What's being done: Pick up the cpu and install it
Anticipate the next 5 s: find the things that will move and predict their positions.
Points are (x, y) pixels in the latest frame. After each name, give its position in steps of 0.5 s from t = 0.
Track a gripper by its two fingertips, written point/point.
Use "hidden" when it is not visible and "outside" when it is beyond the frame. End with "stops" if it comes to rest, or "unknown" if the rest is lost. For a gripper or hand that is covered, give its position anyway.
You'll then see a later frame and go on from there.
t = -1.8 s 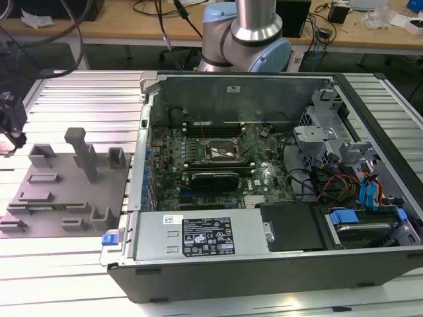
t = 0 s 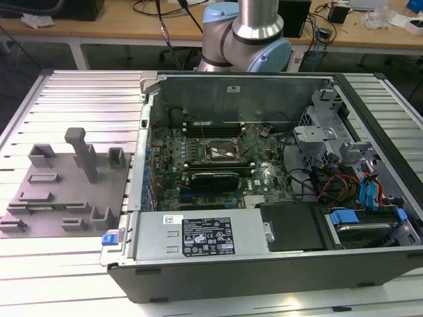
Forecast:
square silver CPU chip: hidden hidden hidden hidden hidden hidden (0, 94) (0, 94) (2, 93) (6, 93) (10, 93)
gripper: outside outside outside outside outside (5, 96)/outside (12, 96)/outside (18, 96)/outside (24, 96)/outside (29, 96)/outside (33, 96)/(1, 97)

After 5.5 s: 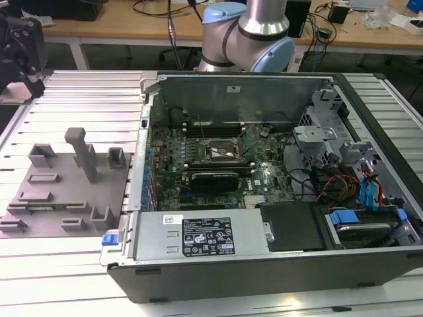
square silver CPU chip: (15, 93) (19, 93) (24, 93) (31, 93) (38, 93) (47, 93) (55, 93) (62, 93) (67, 93) (75, 93) (81, 93)
gripper: (39, 96)/(7, 97) (44, 96)/(12, 97) (48, 96)/(17, 97) (54, 96)/(22, 97) (63, 96)/(32, 97) (70, 96)/(38, 97) (77, 96)/(46, 97) (83, 96)/(52, 97) (89, 96)/(58, 97) (97, 96)/(66, 97) (102, 96)/(71, 97)

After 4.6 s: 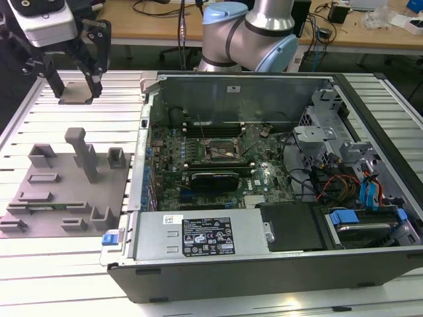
square silver CPU chip: (76, 93) (82, 93) (89, 93) (98, 93) (107, 93) (114, 93) (121, 93) (131, 92) (139, 92) (148, 92) (160, 92)
gripper: (98, 96)/(67, 97) (103, 96)/(72, 97) (109, 96)/(78, 97) (118, 96)/(87, 97) (126, 96)/(96, 97) (132, 96)/(102, 97) (142, 96)/(111, 97) (149, 96)/(119, 97) (157, 96)/(127, 97) (167, 96)/(137, 97) (178, 96)/(148, 97)

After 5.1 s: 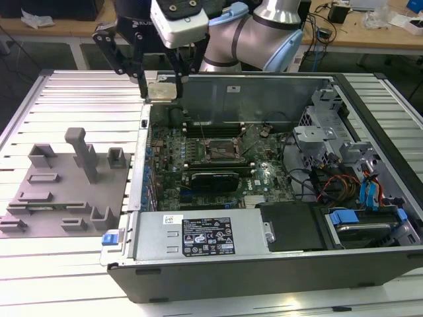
square silver CPU chip: (162, 92) (171, 92) (181, 92) (192, 92) (200, 93) (207, 93) (215, 93) (220, 94) (221, 95) (222, 97) (223, 99)
gripper: (179, 96)/(149, 97) (187, 96)/(157, 97) (195, 96)/(166, 97) (206, 96)/(177, 97) (221, 96)/(192, 97) (228, 96)/(199, 97) (233, 96)/(204, 97) (233, 96)/(204, 97) (233, 98)/(205, 99) (234, 99)/(207, 100) (236, 102)/(210, 102)

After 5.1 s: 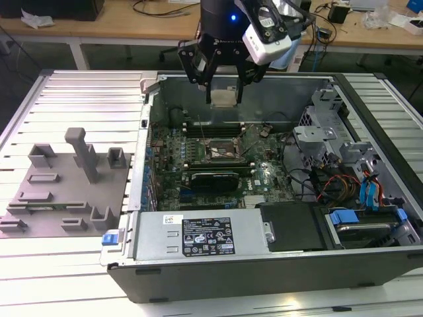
square silver CPU chip: (223, 99) (225, 101) (226, 106) (229, 110) (228, 115) (227, 120) (226, 122) (226, 124) (225, 126) stops
gripper: (236, 102)/(210, 103) (237, 105)/(212, 105) (238, 110)/(214, 110) (240, 114)/(216, 114) (239, 119)/(216, 120) (237, 123)/(215, 123) (236, 126)/(214, 127) (236, 128)/(214, 128) stops

